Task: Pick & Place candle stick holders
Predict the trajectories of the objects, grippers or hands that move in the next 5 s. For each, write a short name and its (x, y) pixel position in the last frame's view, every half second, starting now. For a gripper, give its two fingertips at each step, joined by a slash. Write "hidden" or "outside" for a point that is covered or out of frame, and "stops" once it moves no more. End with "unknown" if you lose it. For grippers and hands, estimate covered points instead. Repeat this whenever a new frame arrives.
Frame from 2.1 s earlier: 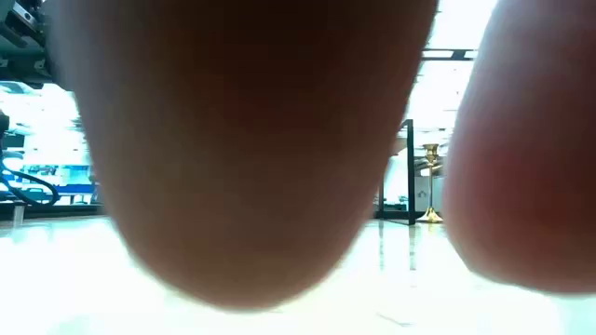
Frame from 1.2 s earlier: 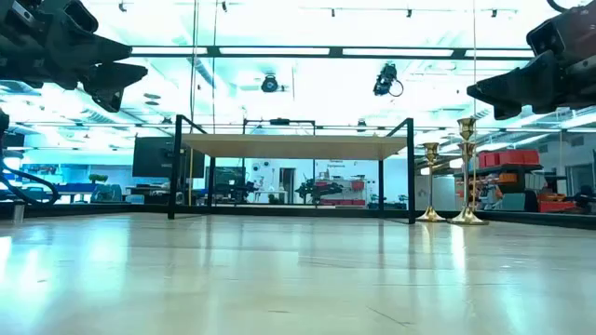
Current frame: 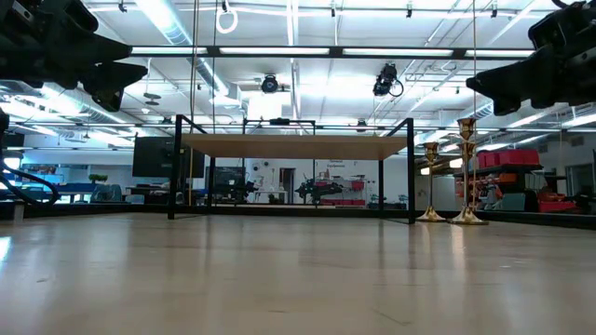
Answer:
robot's right gripper: (471, 81)/(465, 85) (458, 67)/(457, 71) (462, 108)/(465, 110) (469, 119)/(473, 120) (472, 133)/(477, 133) (470, 148)/(479, 148) (469, 153)/(488, 153) (463, 151)/(482, 152) (459, 154)/(478, 155) (451, 158)/(469, 159) (453, 164)/(460, 164)

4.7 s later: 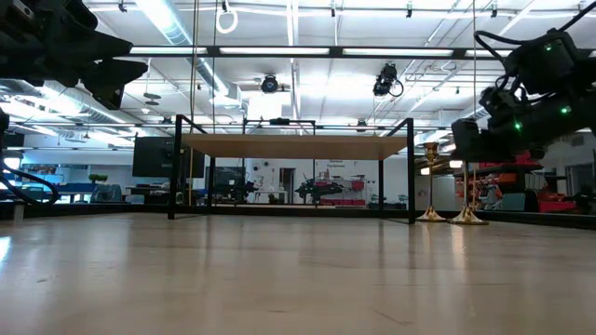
tall gold candlestick holder: (468, 172) (466, 172) (454, 160) (443, 148) (429, 122) (413, 88) (398, 53) (354, 54) (313, 52) (288, 46) (287, 46)
robot's left gripper: (146, 68)/(130, 50) (146, 68)/(130, 50) (146, 68)/(130, 50) (146, 68)/(130, 50) (146, 68)/(130, 50) (146, 68)/(130, 50) (149, 56)/(133, 38) (154, 53)/(141, 36) (165, 54)/(157, 40) (205, 39)/(203, 27) (267, 43)/(267, 33)
robot's right gripper: (451, 160)/(466, 160) (456, 164)/(457, 164) (455, 164)/(455, 164) (439, 148)/(439, 149) (416, 101)/(416, 101) (410, 59)/(410, 59) (386, 46)/(387, 46) (349, 47)/(349, 47) (299, 46)/(299, 46) (281, 31)/(281, 32) (281, 31)/(281, 32)

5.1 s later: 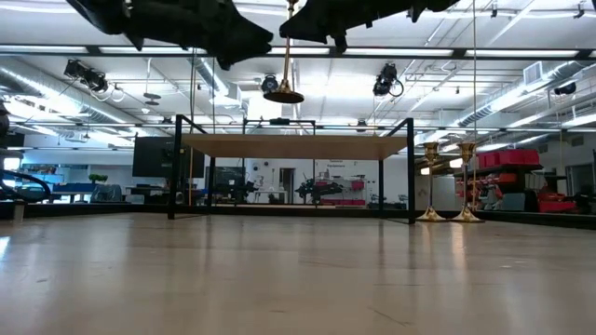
tall gold candlestick holder: (288, 47) (288, 47) (288, 47) (287, 47) (286, 48) (276, 65) (255, 89) (243, 95) (248, 107) (244, 106) (239, 104)
robot's left gripper: (273, 49)/(274, 40) (290, 46)/(290, 36) (289, 44)/(290, 40) (292, 43)/(292, 40) (297, 54)/(297, 53) (289, 68)/(289, 68) (262, 95)/(262, 95) (250, 102)/(251, 102) (253, 116)/(253, 116) stops
robot's right gripper: (281, 33)/(281, 33) (281, 33)/(281, 33) (281, 33)/(281, 33) (280, 32)/(280, 32) (280, 32)/(280, 32) (284, 46)/(289, 50) (290, 66)/(299, 72) (289, 64)/(298, 70) stops

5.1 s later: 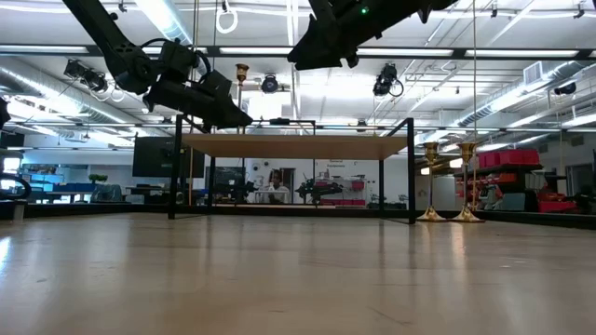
robot's left gripper: (251, 120)/(252, 119) (249, 116)/(252, 111) (232, 85)/(236, 79) (210, 63)/(208, 51) outside (131, 5)/outside outside (39, 1)/outside outside outside outside

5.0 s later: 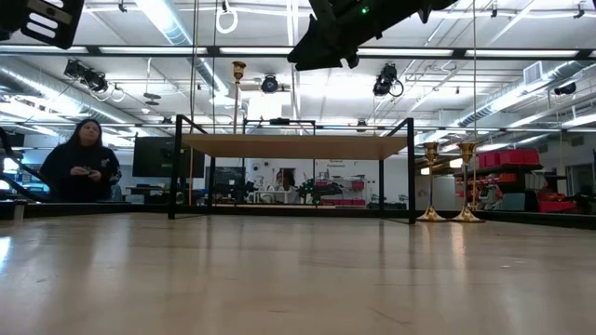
black candlestick holder: hidden (1, 221) (41, 93) (113, 37) (153, 30) (183, 30) (212, 57) (223, 76) (225, 85) stops
robot's left gripper: outside outside outside outside outside outside (218, 18)/(218, 17) (236, 48)/(237, 46) (236, 59)/(236, 57) stops
robot's right gripper: (289, 62)/(297, 68) (289, 62)/(298, 69) (289, 62)/(298, 68) (288, 60)/(297, 67) (286, 55)/(295, 62) (284, 49)/(293, 56) (284, 51)/(294, 57) stops

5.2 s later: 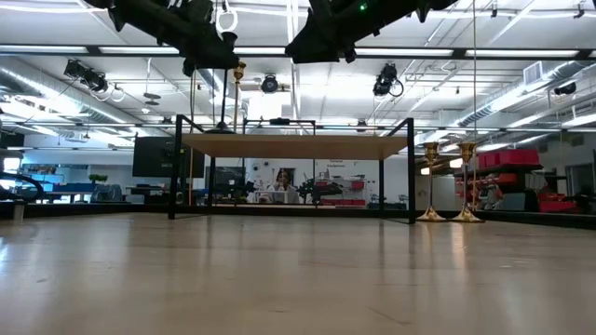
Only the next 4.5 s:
robot's left gripper: (235, 65)/(238, 59) (231, 53)/(235, 44) (216, 40)/(220, 31) (192, 37)/(192, 24) (173, 5)/outside (169, 14)/outside (169, 19)/outside stops
robot's right gripper: (286, 55)/(295, 61) (286, 56)/(295, 62) (287, 57)/(295, 63) (287, 57)/(295, 63) (302, 78)/(312, 79) (349, 96)/(362, 94) (409, 99)/(425, 98) (439, 133)/(456, 134) (448, 151)/(465, 152) (448, 155)/(466, 157)

